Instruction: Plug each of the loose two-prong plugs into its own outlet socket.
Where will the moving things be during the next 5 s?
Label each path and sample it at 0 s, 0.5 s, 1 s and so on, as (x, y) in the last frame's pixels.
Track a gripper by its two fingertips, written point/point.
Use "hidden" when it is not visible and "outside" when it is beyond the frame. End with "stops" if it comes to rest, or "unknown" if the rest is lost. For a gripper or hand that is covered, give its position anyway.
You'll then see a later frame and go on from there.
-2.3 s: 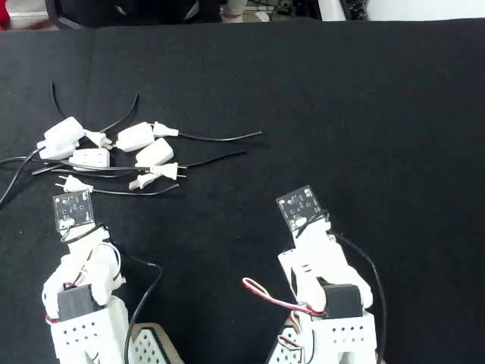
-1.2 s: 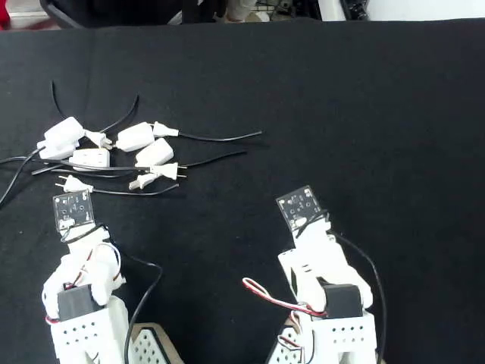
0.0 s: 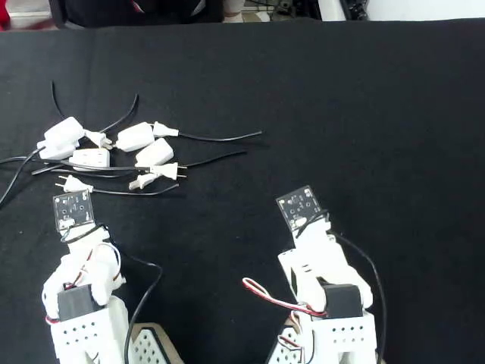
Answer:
left gripper: (86, 244)/(94, 243) (86, 244)/(94, 243) (86, 244)/(94, 243) (97, 242)/(105, 242) (108, 240)/(117, 241) (74, 213)/(86, 211) (68, 165)/(90, 170) (102, 145)/(129, 159) (121, 136)/(143, 157) (123, 132)/(142, 157) (126, 131)/(142, 157)

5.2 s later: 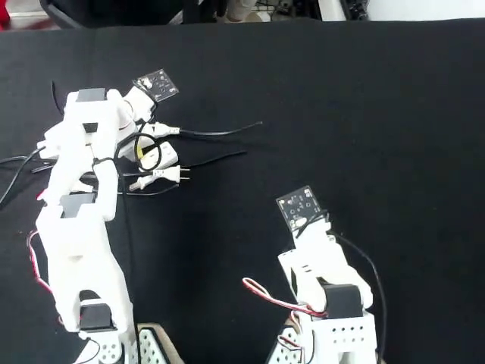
white outlet socket: (136, 139) (138, 141) (139, 141) (140, 140) (142, 139) (147, 168) (160, 256) (170, 262) (181, 268) (185, 271) (185, 271)
white outlet socket: (90, 159) (90, 159) (90, 159) (90, 162) (89, 173) (84, 198) (86, 202) stops
left gripper: (127, 130)/(142, 157) (130, 130)/(146, 157) (132, 131)/(146, 157) (134, 130)/(145, 154) (136, 129)/(145, 150) (143, 155)/(154, 176) (156, 239)/(169, 257) (136, 235)/(155, 248) (116, 231)/(142, 238) (101, 234)/(120, 238) (95, 240)/(108, 241)
right gripper: (297, 247)/(305, 244) (297, 247)/(305, 244) (297, 247)/(305, 244) (297, 247)/(305, 244) (297, 247)/(305, 244) (297, 247)/(305, 244) (297, 247)/(304, 244) (295, 246)/(303, 243) (294, 245)/(301, 242) (281, 239)/(289, 233) (242, 219)/(249, 208)

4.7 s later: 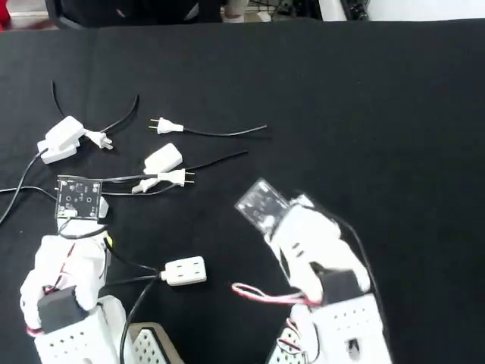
white outlet socket: (162, 159) hidden hidden (153, 146) stops
white two-prong plug: (146, 185) (145, 180) (144, 176) hidden hidden hidden (139, 178) hidden hidden hidden hidden
right gripper: (273, 235)/(281, 228) (222, 208)/(228, 194) (171, 180)/(174, 160) (162, 181)/(166, 160) (158, 184)/(161, 162) (155, 183)/(159, 162) (154, 180)/(158, 160) (155, 178)/(158, 159) (157, 175)/(161, 158) (162, 179)/(166, 160) (162, 182)/(166, 161)

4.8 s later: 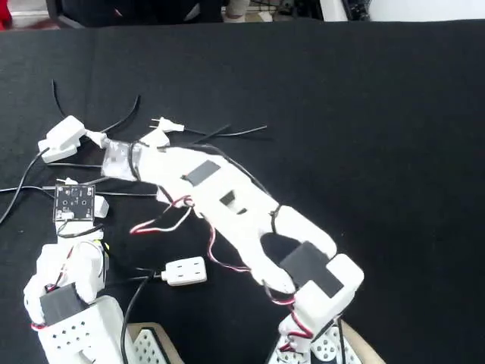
white two-prong plug: hidden hidden hidden hidden hidden hidden (278, 207) (307, 251) hidden (294, 262) (294, 261)
white two-prong plug: hidden hidden (139, 171) (139, 171) (156, 180) (160, 182) stops
right gripper: (167, 183)/(170, 162) (155, 180)/(159, 159) (150, 168)/(153, 149) (150, 167)/(152, 152) (173, 173)/(176, 159) (221, 187)/(226, 175) (269, 209)/(277, 198) (298, 252)/(306, 242) (293, 263)/(301, 253) (286, 263)/(294, 253) (286, 262)/(294, 252)

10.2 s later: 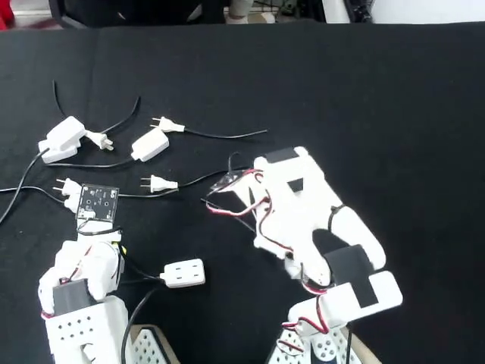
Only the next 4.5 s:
white two-prong plug: (293, 267) (294, 265) (297, 263) (297, 263) (297, 265) (298, 269) (287, 274) (292, 248) (305, 225) (314, 216)
right gripper: (283, 265)/(296, 253) (284, 265)/(299, 250) (293, 258)/(310, 245) (293, 261)/(310, 248) (291, 267)/(305, 254) (292, 270)/(301, 259) (279, 274)/(289, 264) (284, 246)/(294, 238) (297, 221)/(308, 215) (307, 212)/(318, 207)

